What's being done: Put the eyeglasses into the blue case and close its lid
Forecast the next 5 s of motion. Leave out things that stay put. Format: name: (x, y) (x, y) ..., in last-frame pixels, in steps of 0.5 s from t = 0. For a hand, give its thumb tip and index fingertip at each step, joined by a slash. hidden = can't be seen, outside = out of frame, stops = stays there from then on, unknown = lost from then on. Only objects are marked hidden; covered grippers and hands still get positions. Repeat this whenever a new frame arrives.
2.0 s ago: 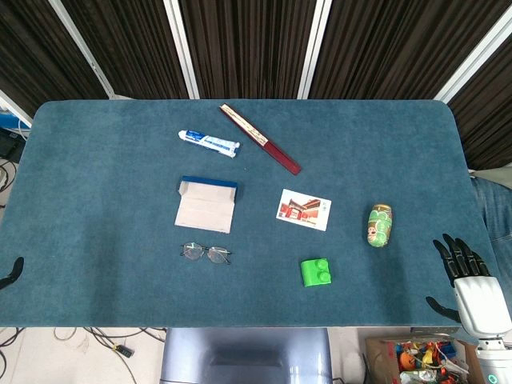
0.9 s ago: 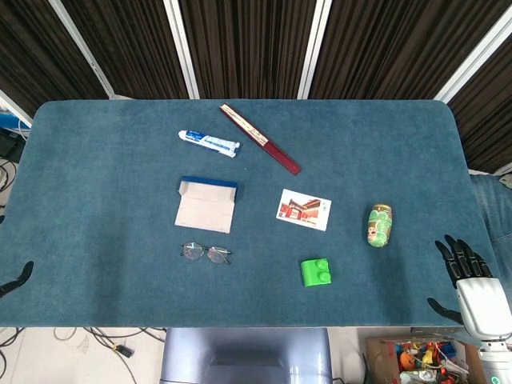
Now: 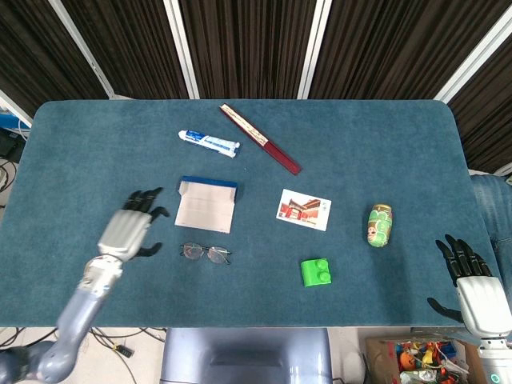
thin-framed eyeglasses: (206, 253) (206, 253) (206, 253) (206, 253) (206, 253) (204, 252) (203, 251) (203, 251) (202, 250) (201, 249) (204, 238)
left robot hand: (161, 244)/(168, 215) (201, 250)/(207, 234) (201, 251)/(206, 238) (203, 250)/(206, 241) (203, 252)/(206, 245) (202, 252)/(205, 246) (201, 251)/(204, 246) (200, 251)/(204, 246) (199, 250)/(202, 246) (198, 249)/(201, 245) (200, 238)/(203, 234)

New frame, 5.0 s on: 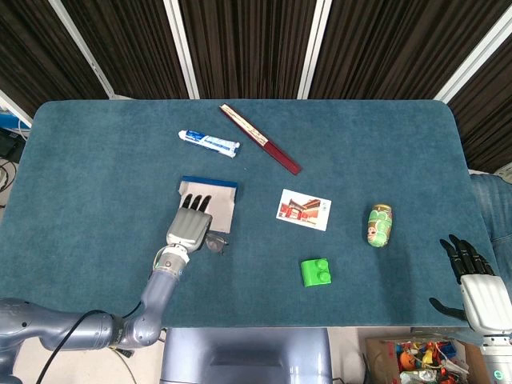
thin-framed eyeglasses: (204, 238) (202, 215) (202, 202) (207, 201) (208, 198) (210, 196) stops
left robot hand: (200, 238)/(203, 234) (198, 215)/(200, 210) (198, 202)/(200, 197) (203, 201)/(205, 196) (204, 199)/(206, 194) (206, 198)/(208, 193) (205, 196)/(207, 192) (205, 197)/(208, 188) (209, 203)/(213, 183) (211, 216)/(219, 188) (198, 226)/(204, 193)

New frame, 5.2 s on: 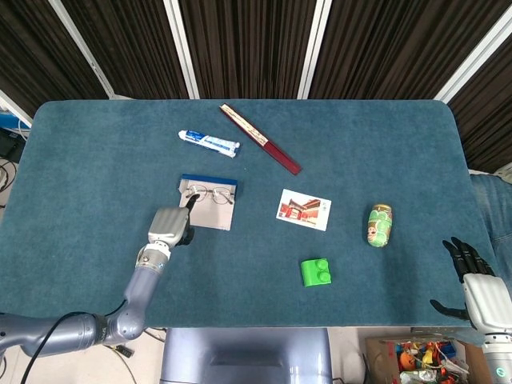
left robot hand: (193, 230)/(198, 195) (197, 224)/(202, 192) (200, 222)/(204, 190) (201, 222)/(205, 190) (203, 222)/(206, 190) (204, 221)/(207, 190) (204, 219)/(207, 188) (204, 217)/(206, 186) (205, 215)/(207, 184) (207, 220)/(212, 186) (202, 234)/(212, 193)

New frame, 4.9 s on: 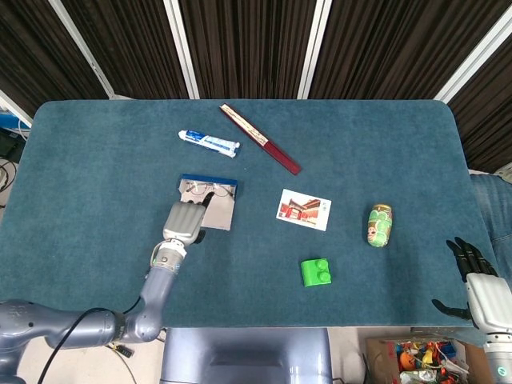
blue glasses case: (206, 202) (206, 202) (206, 202) (206, 202) (207, 200) (209, 195) (210, 189) (210, 188) (210, 187) (209, 187) (205, 191)
left robot hand: (204, 231)/(213, 193) (195, 237)/(208, 192) (193, 234)/(207, 194) (195, 230)/(208, 195) (196, 226)/(210, 195) (199, 219)/(213, 192) (201, 212)/(213, 187) (202, 209)/(210, 187) (198, 206)/(206, 187) (197, 205)/(204, 187) (192, 209)/(198, 190)

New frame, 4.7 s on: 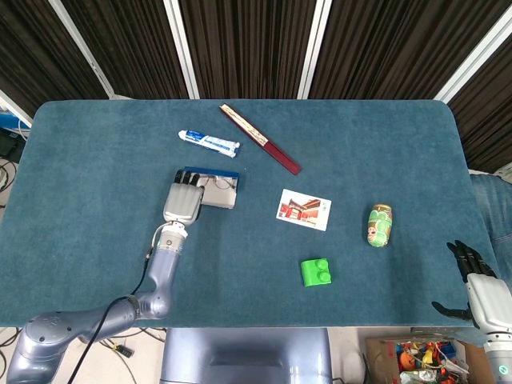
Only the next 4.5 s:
thin-framed eyeglasses: (211, 182) (203, 192) (198, 199) (201, 194) hidden hidden hidden hidden hidden hidden
blue glasses case: (209, 187) (202, 194) (197, 199) (200, 195) (201, 191) stops
left robot hand: (196, 206)/(203, 187) (190, 211)/(195, 193) (186, 214)/(190, 196) (189, 206)/(193, 188) (189, 200)/(193, 179) (187, 195)/(191, 171) (189, 191)/(193, 167) (191, 190)/(196, 160) (192, 189)/(197, 150) (194, 190)/(197, 149)

